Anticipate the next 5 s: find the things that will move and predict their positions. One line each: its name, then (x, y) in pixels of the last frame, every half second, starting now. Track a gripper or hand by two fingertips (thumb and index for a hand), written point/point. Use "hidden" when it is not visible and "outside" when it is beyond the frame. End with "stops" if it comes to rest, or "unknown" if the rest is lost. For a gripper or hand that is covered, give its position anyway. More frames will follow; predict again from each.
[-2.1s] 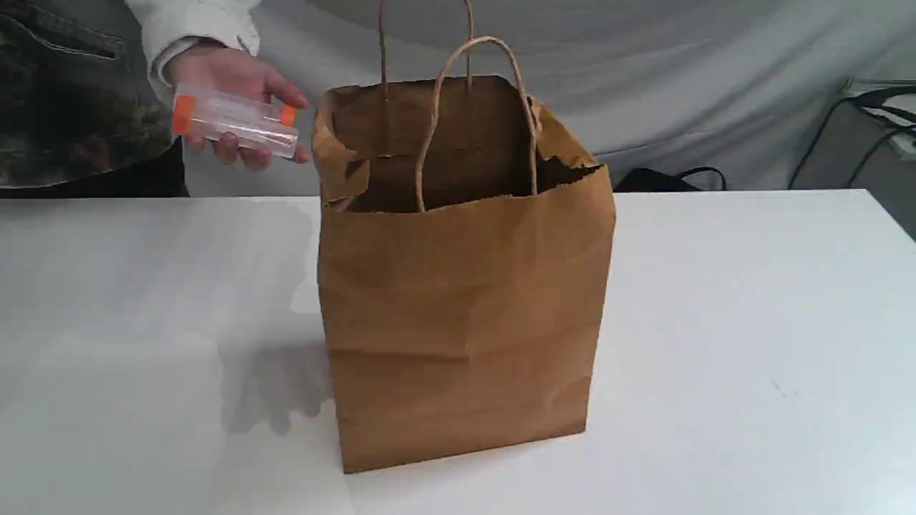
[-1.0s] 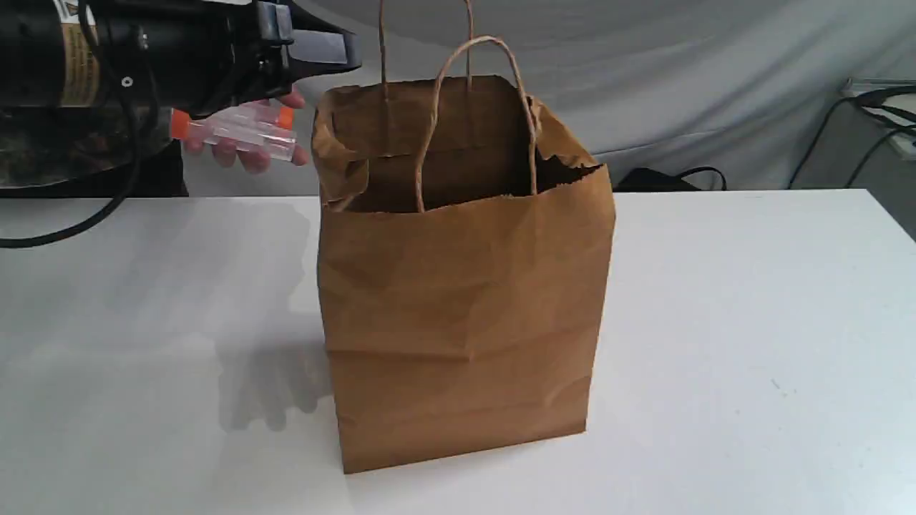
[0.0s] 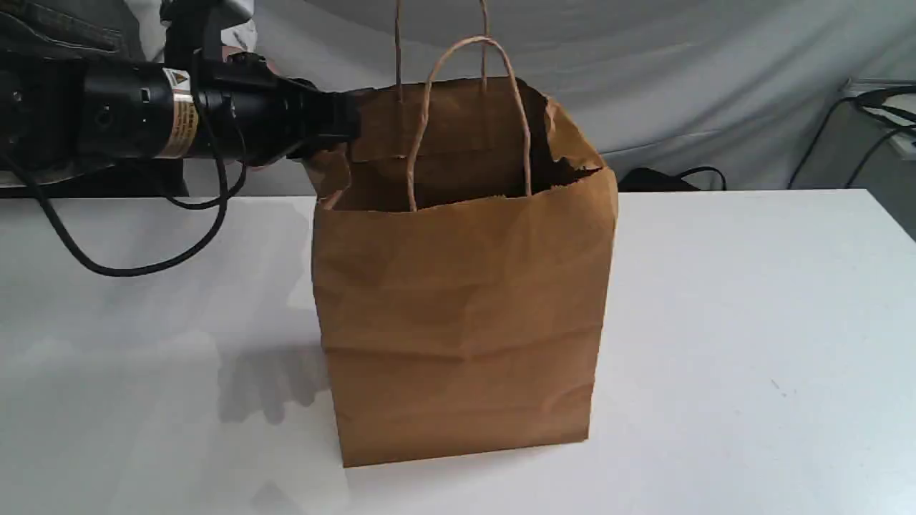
brown paper bag: (464, 273) (457, 278) (470, 282) (475, 284) (468, 290) (475, 286) (475, 286) (474, 283) (501, 260) (511, 265) (512, 272)
hand on the right: (301, 94)/(299, 152) (301, 93)/(299, 149) (301, 93)/(300, 149) (304, 94)/(303, 149) (300, 96)/(299, 152) (299, 97)/(296, 152) (303, 94)/(298, 154) (293, 102)/(292, 159) (288, 104)/(289, 157) (285, 80)/(297, 124) (265, 17)/(298, 23)
robot's left gripper: (353, 127)/(363, 126) (357, 127)/(359, 126) (365, 130)/(367, 130) (367, 131)/(369, 131) (371, 133)/(373, 133) (371, 133)/(373, 133) (371, 133)/(373, 133) (372, 123)/(373, 123) (367, 99)/(367, 99) (329, 193)/(329, 193) (340, 236)/(340, 236)
robot's right gripper: outside outside outside outside outside (644, 114)/(691, 54) (519, 145)/(549, 127) (446, 220)/(447, 217) (440, 79)/(440, 79) outside outside

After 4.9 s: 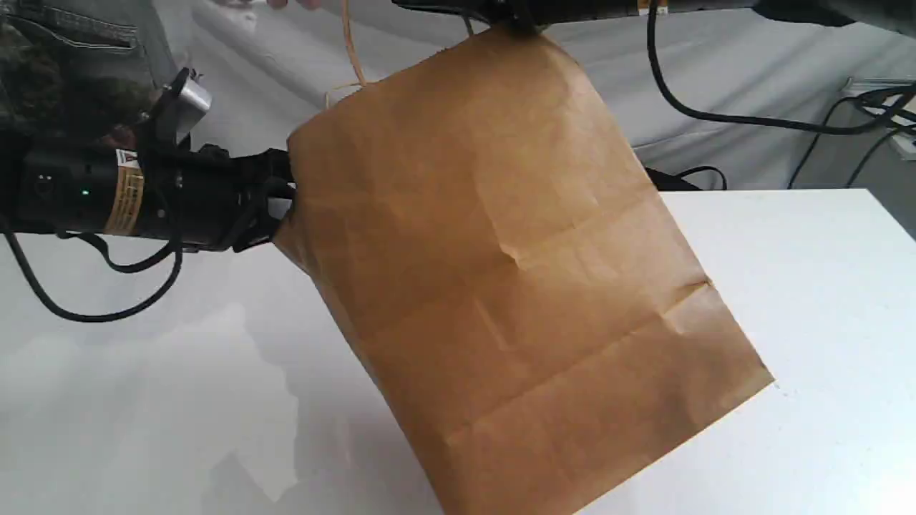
brown paper bag: (512, 272) (510, 275) (409, 260) (407, 235) (412, 248) (401, 260) stops
hand on the right: (278, 6)/(315, 6) (215, 60)/(230, 94) outside (103, 117)/(119, 142) outside outside outside (230, 68)/(233, 80) (238, 67)/(240, 81) (229, 70)/(224, 82) (171, 64)/(170, 79)
hand on the left: outside outside outside outside outside outside outside (16, 142)/(15, 157) (10, 111)/(18, 133) outside outside
robot's left gripper: (339, 231)/(339, 231) (338, 234)/(338, 234) (320, 57)/(320, 57) (324, 53)/(324, 53) (310, 80)/(322, 77) (236, 4)/outside outside outside outside outside outside
robot's right gripper: outside outside (366, 60)/(366, 60) (403, 209)/(403, 209) (397, 163)/(405, 155) (370, 154)/(418, 97) (388, 169)/(429, 94) (504, 94)/(535, 53) (600, 105)/outside outside outside

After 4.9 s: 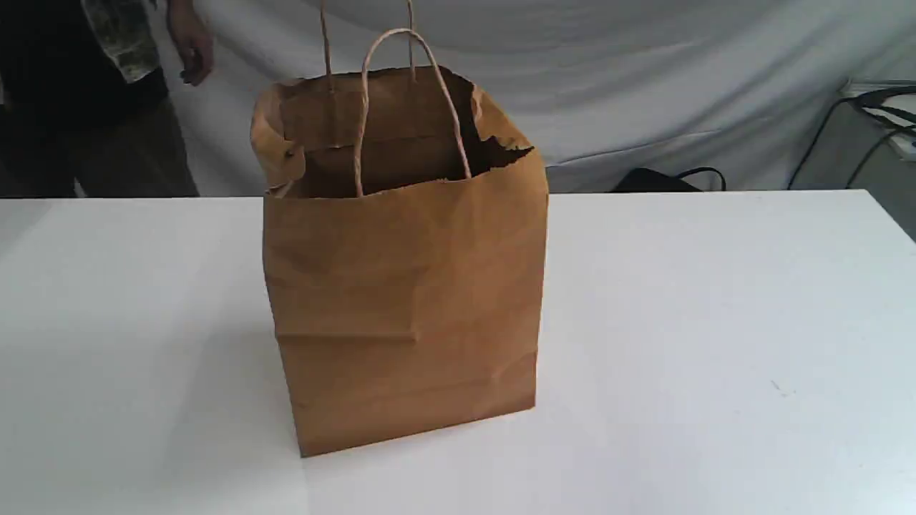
hand on the right: (189, 67)/(186, 82) (100, 53)/(106, 70) (89, 57)/(95, 74) (79, 60)/(84, 77) (70, 62)/(76, 80) (70, 60)/(76, 77) (67, 61)/(74, 79) (66, 64)/(72, 82) (66, 61)/(69, 77) stops

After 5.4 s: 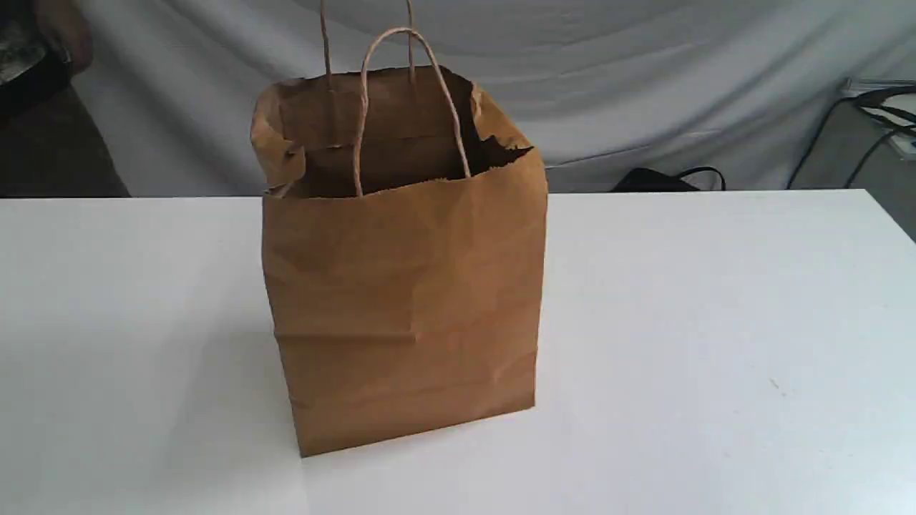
hand on the right: (63, 57)/(69, 73) (66, 56)/(69, 72) (69, 59)/(73, 76) (69, 57)/(73, 74) (77, 54)/(82, 71) (86, 51)/(91, 68) (85, 48)/(91, 66) (86, 49)/(91, 67) (111, 50)/(117, 68) (142, 50)/(148, 68) (160, 50)/(167, 69)

